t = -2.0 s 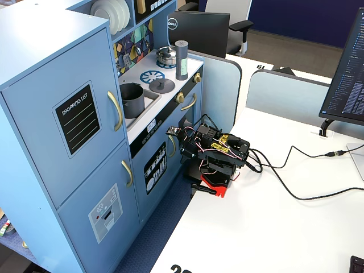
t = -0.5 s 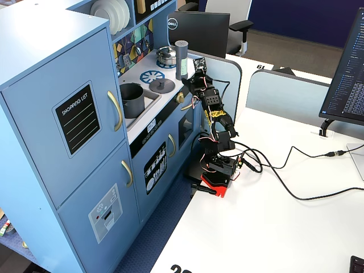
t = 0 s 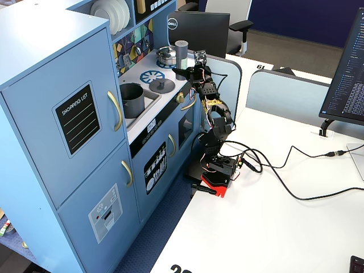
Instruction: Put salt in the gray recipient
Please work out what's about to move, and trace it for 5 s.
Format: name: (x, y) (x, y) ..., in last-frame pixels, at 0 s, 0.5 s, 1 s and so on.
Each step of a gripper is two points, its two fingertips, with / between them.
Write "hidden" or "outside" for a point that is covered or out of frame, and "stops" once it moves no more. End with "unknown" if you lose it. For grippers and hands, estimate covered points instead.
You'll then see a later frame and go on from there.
gray salt shaker with green label: (181, 60) (181, 60) (180, 58) (169, 48) (139, 64) (130, 69) (121, 80) (119, 74) (118, 73) (116, 74) (129, 63)
black robot gripper: (172, 69)/(191, 66) (169, 64)/(188, 60) (170, 55)/(184, 54) (160, 43)/(174, 47) (134, 53)/(136, 67) (126, 58)/(125, 75) (119, 71)/(116, 86) (116, 66)/(115, 81) (116, 64)/(114, 80) (115, 64)/(113, 81) (124, 53)/(127, 70)

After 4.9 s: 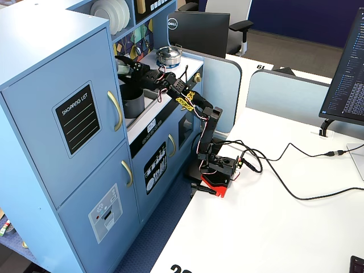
gray salt shaker with green label: (121, 67) (162, 48) (180, 50) (179, 53) (181, 57) stops
black robot gripper: (115, 56)/(117, 75) (156, 42)/(168, 48) (171, 47)/(185, 47) (170, 50)/(184, 50) (172, 54)/(185, 54) (172, 56)/(185, 56) (169, 64)/(186, 62) (168, 92)/(183, 90) (171, 132)/(177, 133) (177, 156)/(179, 157) (181, 161)/(182, 162)

